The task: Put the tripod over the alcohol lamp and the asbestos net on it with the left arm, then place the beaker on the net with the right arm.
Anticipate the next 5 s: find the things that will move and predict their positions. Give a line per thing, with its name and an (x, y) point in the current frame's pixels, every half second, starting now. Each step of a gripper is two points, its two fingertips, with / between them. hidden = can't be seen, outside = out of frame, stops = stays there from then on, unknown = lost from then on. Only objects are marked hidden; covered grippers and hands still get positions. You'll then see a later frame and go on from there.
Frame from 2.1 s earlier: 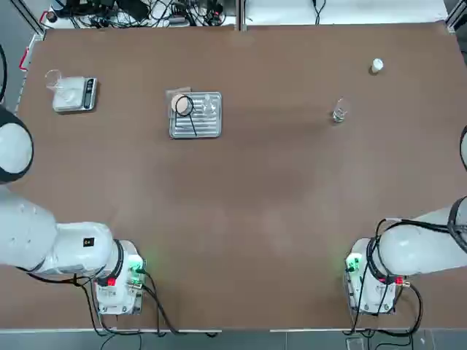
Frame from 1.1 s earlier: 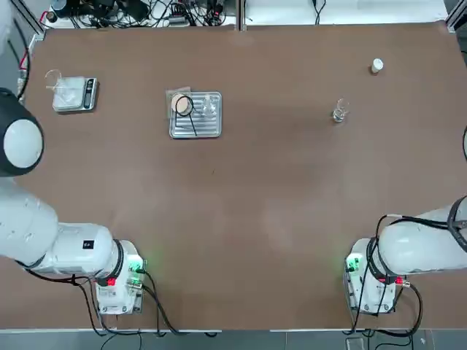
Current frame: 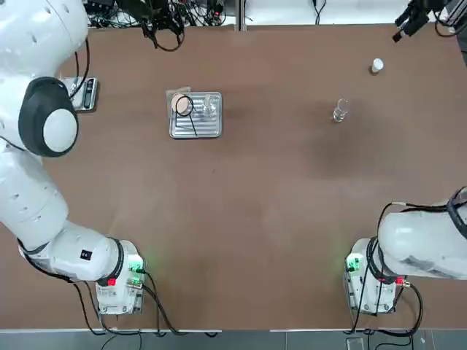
glass alcohol lamp: (209, 106) (209, 106) (209, 106) (209, 106) (209, 106) (209, 106) (209, 106) (209, 106) (209, 106) (210, 95) (224, 96)
left gripper: (155, 47)/(180, 43) (171, 64)/(193, 60) (188, 83)/(207, 79) (194, 92)/(211, 88) (198, 98)/(213, 95) (199, 100)/(213, 98) (202, 101)/(212, 98) (203, 100)/(212, 98) (204, 99)/(211, 98) (206, 88)/(212, 86) (221, 90)/(227, 89)
right gripper: (395, 23)/(394, 41) (382, 46)/(385, 65) (373, 65)/(376, 86) (365, 82)/(366, 103) (359, 94)/(360, 115) (352, 96)/(352, 117) (350, 96)/(351, 117) (348, 95)/(349, 117) (347, 95)/(347, 116) (346, 96)/(346, 117) (344, 98)/(344, 120)

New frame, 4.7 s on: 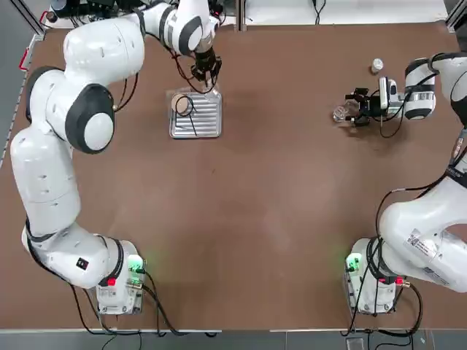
glass alcohol lamp: (212, 88) (233, 102) (245, 112) (254, 121) (264, 131) (265, 132) stops
left gripper: (207, 81)/(213, 79) (230, 96)/(236, 95) (242, 106)/(249, 106) (253, 116)/(259, 115) (263, 125)/(269, 124) (264, 126)/(270, 125) (262, 124)/(273, 119) (243, 100)/(258, 92) (212, 82)/(226, 73) (183, 93)/(197, 85) (174, 109)/(186, 101)
right gripper: (345, 97)/(345, 118) (344, 99)/(344, 121) (343, 101)/(343, 122) (341, 101)/(341, 122) stops

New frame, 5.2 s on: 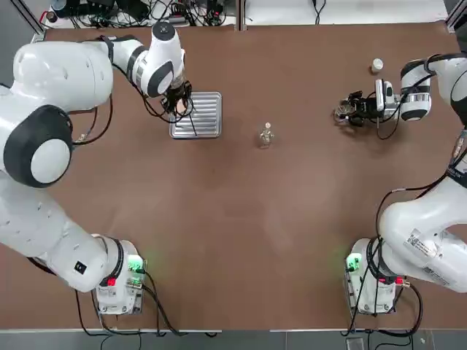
black wire tripod: (185, 114) (185, 114) (185, 114) (205, 110) (229, 103) (251, 100) (263, 110) (266, 117) (266, 121) (266, 125) (266, 126)
left gripper: (175, 114)/(186, 107) (176, 115)/(184, 110) (177, 116)/(182, 112) (197, 111)/(201, 108) (221, 105)/(225, 102) (243, 102)/(247, 100) (253, 113)/(258, 111) (257, 120)/(262, 117) (258, 124)/(262, 121) (259, 127)/(263, 125) (258, 128)/(263, 126)

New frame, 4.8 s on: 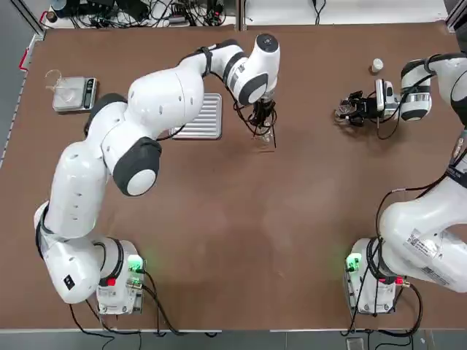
left gripper: (258, 128)/(263, 125) (259, 128)/(263, 126) (259, 128)/(263, 126) (259, 128)/(263, 126) (259, 128)/(263, 126) (259, 128)/(264, 126) (256, 130)/(268, 123) (250, 114)/(266, 105) (235, 85)/(251, 76) (195, 61)/(212, 52) (166, 56)/(182, 49)

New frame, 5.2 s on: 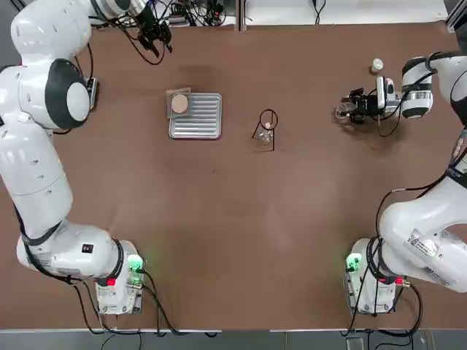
square asbestos net: (180, 103) (180, 103) (180, 103) (180, 103) (180, 103) (180, 103) (180, 103) (180, 104) (181, 103) (183, 94) (197, 80)
left gripper: (158, 57)/(171, 51) (160, 65)/(170, 59) (160, 79)/(168, 73) (158, 91)/(165, 86) (162, 94)/(168, 89) (167, 94)/(172, 90) (170, 93)/(174, 90) (170, 93)/(173, 91) (170, 91)/(172, 89) (172, 79)/(174, 77) (186, 64)/(188, 62)

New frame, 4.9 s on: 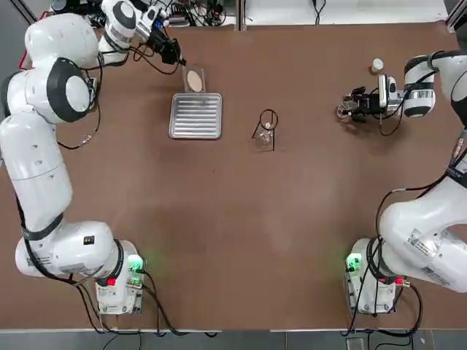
square asbestos net: (194, 81) (209, 78) (227, 81) (247, 89) (263, 99) (268, 112) (268, 121) stops
left gripper: (183, 65)/(185, 63) (197, 62)/(199, 59) (214, 65)/(216, 63) (234, 74)/(237, 71) (250, 84)/(252, 81) (256, 97)/(258, 95) (255, 107)/(257, 104) stops

